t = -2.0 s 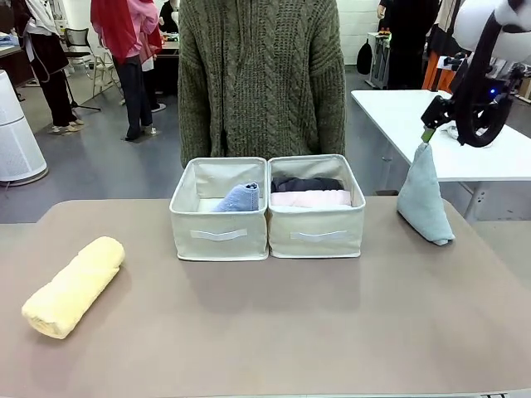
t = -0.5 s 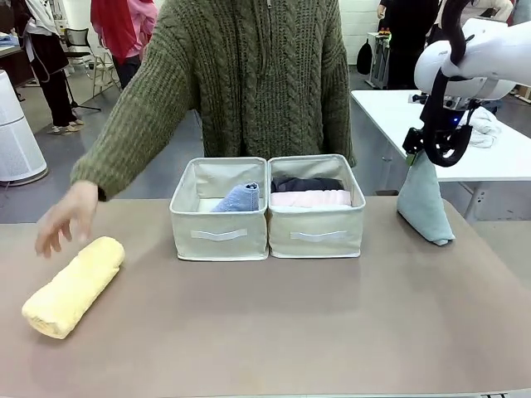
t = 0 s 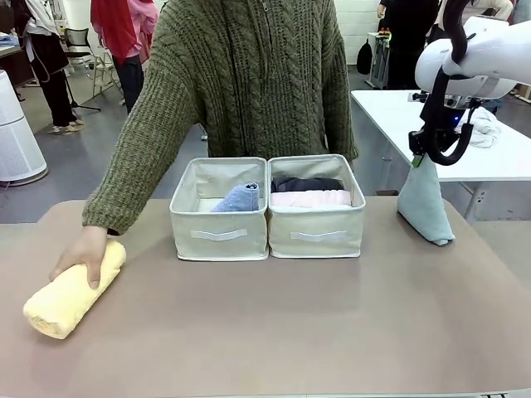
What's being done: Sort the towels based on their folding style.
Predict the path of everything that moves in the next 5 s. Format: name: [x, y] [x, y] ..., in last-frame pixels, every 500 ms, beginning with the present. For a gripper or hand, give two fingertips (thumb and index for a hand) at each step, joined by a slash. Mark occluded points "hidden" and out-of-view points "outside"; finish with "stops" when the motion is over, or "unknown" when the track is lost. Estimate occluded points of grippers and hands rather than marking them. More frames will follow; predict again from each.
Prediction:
rolled yellow towel: [75, 287] [69, 275] [84, 170] [201, 138] [303, 119] [328, 153] [326, 182] [320, 201] [319, 212] [318, 222] [318, 221]
triangular folded teal towel: [424, 201] [425, 201] [436, 158] [424, 147] [414, 138] hidden hidden hidden hidden hidden hidden
hand on the left: [94, 288]/[51, 279] [84, 271]/[52, 257] [101, 172]/[76, 166] [205, 128]/[199, 141] [298, 101]/[308, 127] [330, 139]/[345, 160] [334, 169]/[344, 190] [332, 189]/[335, 207] [331, 197]/[333, 214] [330, 206]/[331, 220] [320, 172]/[328, 193]
hand on the right: outside outside outside outside [375, 174]/[379, 179] [348, 168]/[352, 179] [301, 195]/[304, 210] [301, 195]/[305, 209] [302, 193]/[309, 208] [304, 192]/[312, 207] [319, 166]/[324, 184]
robot's right gripper: [427, 165]/[416, 165] [425, 165]/[420, 165] [429, 113]/[423, 114] [398, 63]/[393, 63] [456, 79]/[451, 79] outside outside outside stops

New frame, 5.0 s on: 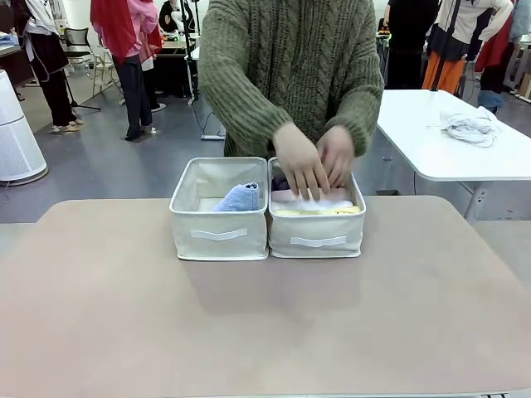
triangular folded teal towel: hidden [523, 137] [446, 135] [369, 133] [358, 130] [303, 116] [257, 122] [221, 126] [222, 127] [212, 137] [211, 151]
hand on the left: [320, 172]/[328, 193] [251, 146]/[255, 161] outside outside outside outside outside outside outside outside outside
hand on the right: [319, 166]/[324, 184] [343, 172]/[349, 184] outside outside outside outside outside [363, 195]/[368, 200] [361, 195]/[366, 200] outside outside
robot's right gripper: outside outside [388, 74]/[383, 76] [362, 78]/[357, 80] [359, 78]/[355, 81] [293, 74]/[290, 77] [234, 83]/[231, 87] [212, 88]/[210, 92] [214, 90]/[212, 93] [201, 101]/[199, 104] [202, 119]/[201, 122]

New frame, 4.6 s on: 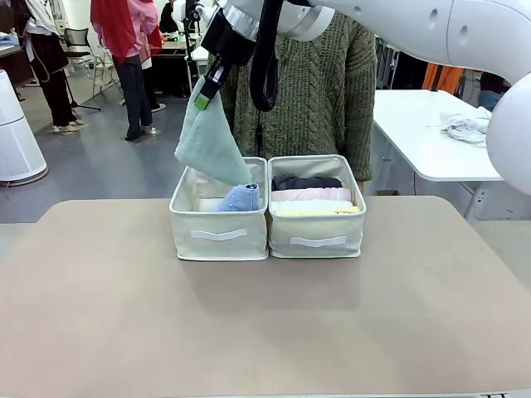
triangular folded teal towel: [210, 140] [211, 154] [212, 166] [212, 176] [212, 185] [211, 192] stops
robot's right gripper: [201, 104]/[199, 108] [203, 122]/[201, 125] [205, 137]/[204, 140] [207, 150]/[205, 152] [203, 159]/[202, 162] [201, 173]/[200, 176] [199, 181]/[197, 183] [201, 171]/[195, 182] [199, 173]/[194, 183] [200, 168]/[194, 181] [200, 166]/[194, 179]

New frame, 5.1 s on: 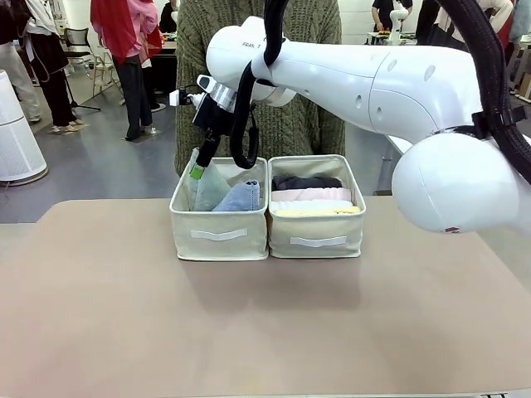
robot's right gripper: [200, 164]/[194, 177] [200, 158]/[194, 171] [204, 140]/[197, 154] [248, 117]/[240, 132] [304, 125]/[293, 144] [342, 112]/[327, 131] [341, 112]/[326, 131] [341, 112]/[326, 131] [341, 112]/[327, 131] [355, 106]/[339, 123] [518, 86]/[492, 99]

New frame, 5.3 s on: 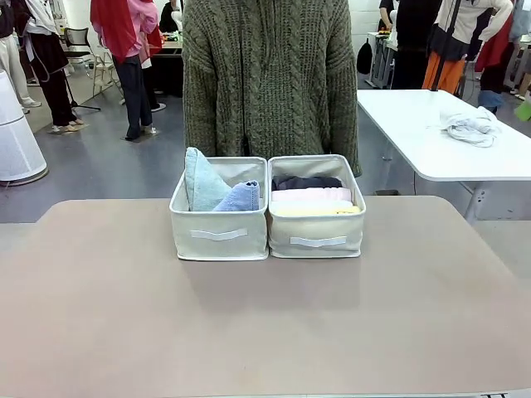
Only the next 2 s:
robot's right gripper: outside/[522, 117] outside/[522, 114] outside outside outside

